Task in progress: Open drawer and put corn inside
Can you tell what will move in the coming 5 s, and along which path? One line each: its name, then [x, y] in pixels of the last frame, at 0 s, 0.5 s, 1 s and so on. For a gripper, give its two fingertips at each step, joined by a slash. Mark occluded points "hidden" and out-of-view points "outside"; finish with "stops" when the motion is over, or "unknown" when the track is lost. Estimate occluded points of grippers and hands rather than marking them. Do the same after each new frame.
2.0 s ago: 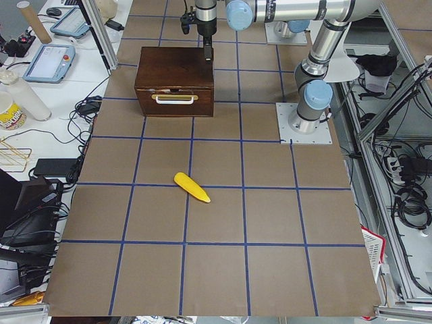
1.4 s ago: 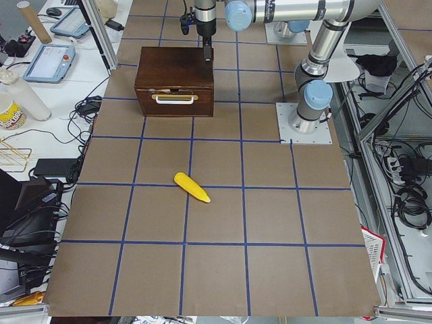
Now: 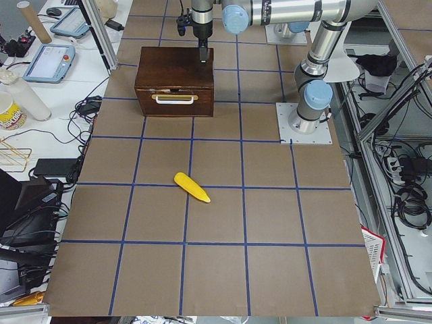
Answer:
robot's left gripper: [204, 66]/[204, 53] [204, 67]/[204, 53] [204, 67]/[204, 54] [202, 78]/[199, 63] [199, 97]/[195, 81] [185, 109]/[186, 92] [174, 119]/[176, 100] [172, 119]/[173, 101] stops

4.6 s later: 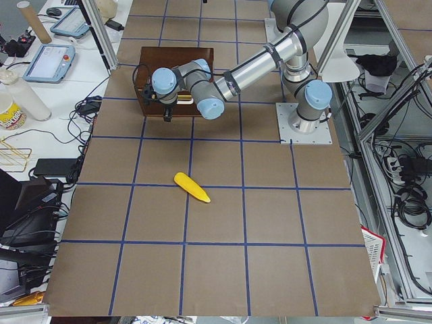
wooden drawer with white handle: [175, 91] [175, 91] [175, 91] [175, 92] [175, 93] [175, 94] [175, 96] [175, 97] [175, 101] [175, 103] [174, 106]
robot's left gripper: [170, 117]/[172, 99] [171, 119]/[173, 101] [171, 120]/[174, 102] [171, 122]/[174, 104] [169, 122]/[173, 104] [167, 125]/[172, 107] [167, 127]/[172, 109] [165, 128]/[172, 111] [166, 133]/[172, 115] [165, 134]/[172, 117] [164, 138]/[172, 121]

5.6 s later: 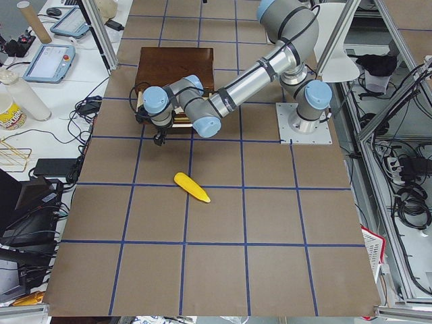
robot's left gripper: [164, 142]/[172, 125] [163, 145]/[172, 128] [163, 146]/[172, 129] [164, 143]/[172, 125] [166, 155]/[175, 136] [174, 173]/[185, 155] [180, 183]/[192, 167] [182, 185]/[195, 170] [182, 187]/[196, 173] [183, 191]/[196, 177] [186, 188]/[192, 181]

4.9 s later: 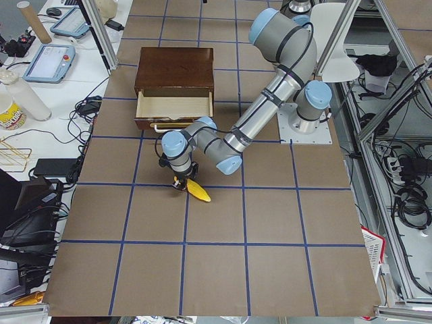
yellow corn cob: [192, 187] [186, 172] [180, 158] [174, 143] [170, 118] [167, 101] [169, 98] [172, 101] [172, 105] [172, 108] [172, 110]
robot's left gripper: [186, 189]/[193, 181] [181, 184]/[187, 177] [173, 168]/[178, 161] [169, 148]/[172, 142] [165, 122]/[166, 117] [163, 103]/[164, 98] [166, 101]/[166, 96] [169, 105]/[169, 100] [169, 109]/[169, 104] [170, 111]/[170, 106] [169, 115]/[169, 100]

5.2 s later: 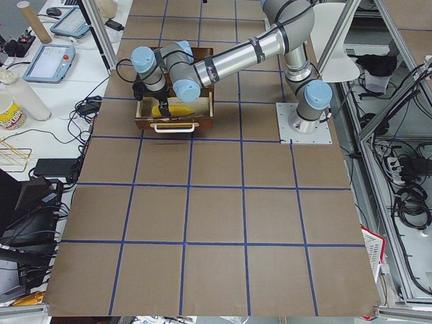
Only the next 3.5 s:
robot's left gripper: [169, 114]/[169, 97] [167, 108]/[168, 91] [167, 89]/[168, 73] [176, 63]/[177, 49] [190, 56]/[190, 43] [201, 56]/[201, 43] stops

